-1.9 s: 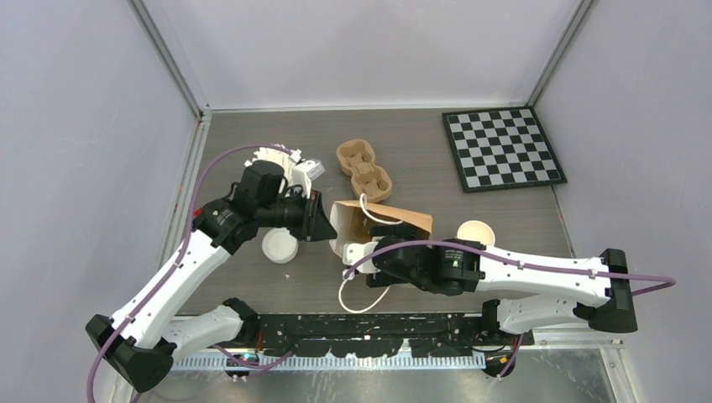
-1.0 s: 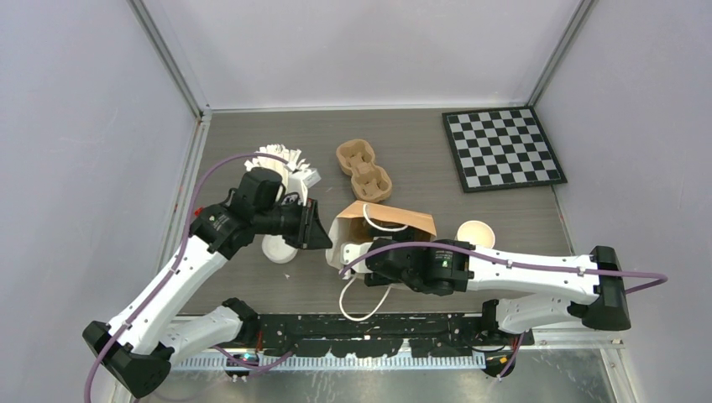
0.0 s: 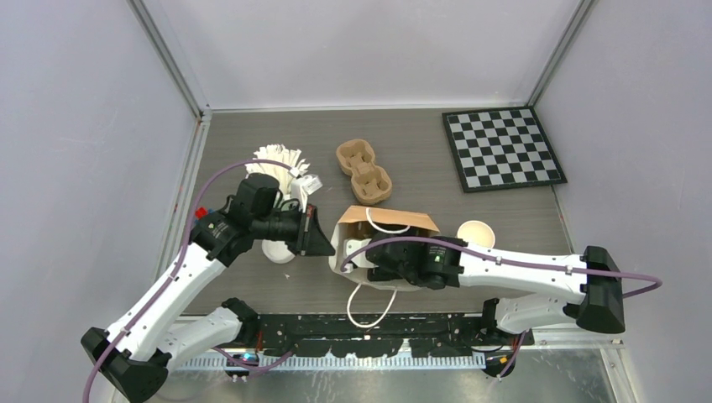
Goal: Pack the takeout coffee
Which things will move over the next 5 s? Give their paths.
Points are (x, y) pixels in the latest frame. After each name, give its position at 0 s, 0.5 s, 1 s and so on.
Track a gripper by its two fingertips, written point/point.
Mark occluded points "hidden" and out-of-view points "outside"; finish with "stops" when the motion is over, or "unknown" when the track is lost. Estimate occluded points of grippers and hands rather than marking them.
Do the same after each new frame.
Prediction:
robot's right gripper: (395, 256)/(397, 227) (392, 249)/(395, 220) (383, 242)/(386, 214) (383, 242)/(386, 213) (394, 249)/(397, 218) (391, 249)/(392, 220) (390, 246)/(391, 217) (396, 245)/(397, 215) stops

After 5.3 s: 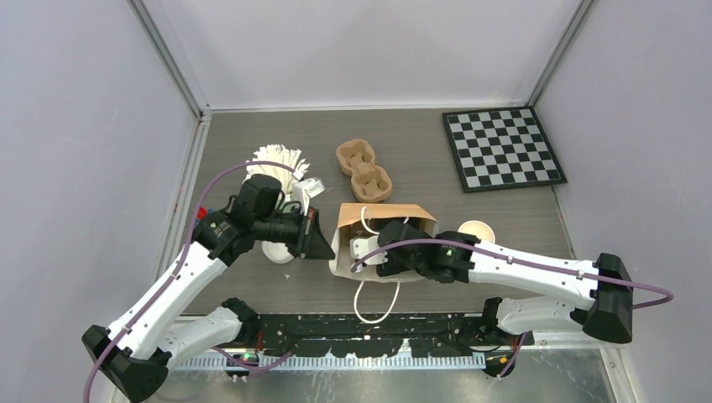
robot's right gripper: (400, 248)/(399, 219) (402, 250)/(400, 222) (402, 248)/(401, 220) (402, 247)/(402, 218) (403, 247)/(401, 216) (405, 250)/(402, 218) (407, 247)/(405, 217) (399, 246)/(398, 222) (390, 239)/(390, 232) (393, 235)/(393, 229) (394, 229)/(394, 224)

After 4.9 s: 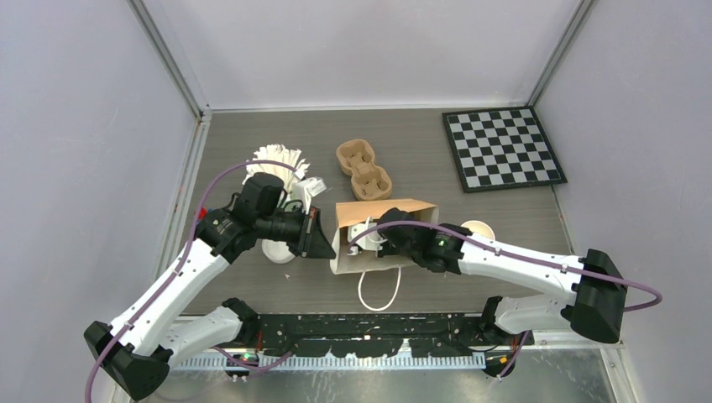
brown paper bag: (385, 235) (384, 234) (383, 233) (384, 233) (385, 234) (384, 233) (383, 232) (384, 231) (386, 228) (392, 228) (398, 225)
robot's left gripper: (335, 254)/(336, 255) (335, 254)/(336, 255) (335, 254)/(336, 254) (335, 254)/(336, 254) (336, 252)/(337, 253) (337, 253)/(337, 253) (337, 253)/(337, 253) (338, 252)/(338, 252) (340, 250)/(341, 250) (345, 246)/(345, 246) (352, 236)/(352, 236)

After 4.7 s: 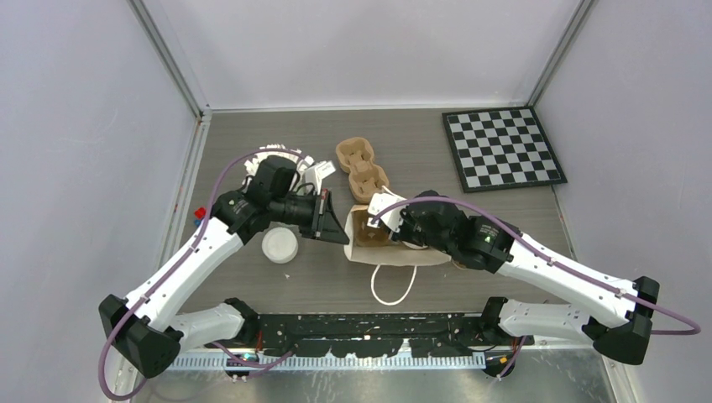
brown paper bag: (396, 228) (400, 223) (399, 220) (398, 217) (396, 213) (391, 206) (388, 201) stops
coffee cup with white lid: (414, 234) hidden hidden hidden hidden hidden hidden hidden (406, 204) stops
robot's left gripper: (349, 240)/(349, 240) (353, 232)/(353, 232) (355, 227)/(355, 227) (352, 218)/(352, 218) (351, 214)/(351, 214) (350, 206)/(351, 205) (341, 192)/(351, 188) (292, 167)/(327, 158) (255, 169)/(280, 164) (264, 189)/(277, 184) (280, 202)/(293, 196)
robot's right gripper: (398, 222)/(401, 215) (397, 224)/(401, 215) (396, 218)/(403, 205) (391, 217)/(398, 205) (388, 208)/(395, 195) (384, 196)/(392, 183) (383, 181)/(399, 166) (391, 176)/(424, 156) (403, 176)/(436, 157) (405, 183)/(438, 164) (402, 183)/(435, 164)

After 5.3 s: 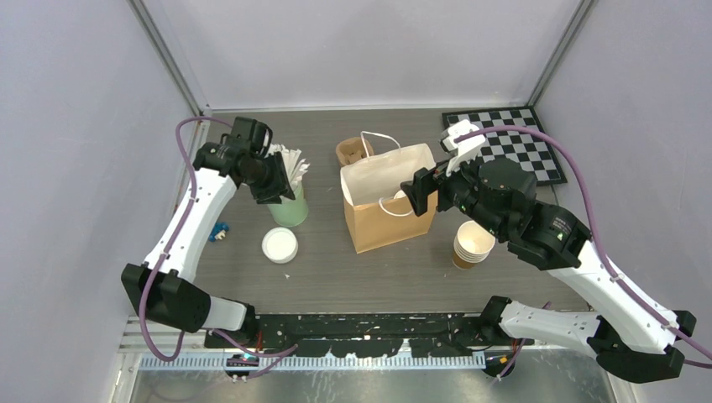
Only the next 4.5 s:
white wrapped straw: (283, 190) (283, 190) (281, 186) (289, 167) (327, 140) (376, 149) (387, 166) (390, 176) hidden hidden
robot's left gripper: (282, 200)/(293, 196) (285, 203)/(290, 201) (275, 186)/(276, 186) (256, 162)/(256, 162) (307, 157)/(307, 157) (353, 159)/(353, 159) (368, 177)/(368, 177) (368, 183)/(368, 183) (351, 163)/(373, 165) (284, 170)/(319, 175)
robot's right gripper: (403, 183)/(436, 163) (403, 183)/(436, 163) (404, 184)/(436, 165) (401, 167)/(436, 147) (409, 152)/(447, 135) (419, 153)/(458, 138) (434, 155)/(474, 143) (433, 158)/(472, 146) (435, 167)/(475, 156) (447, 173)/(486, 173)

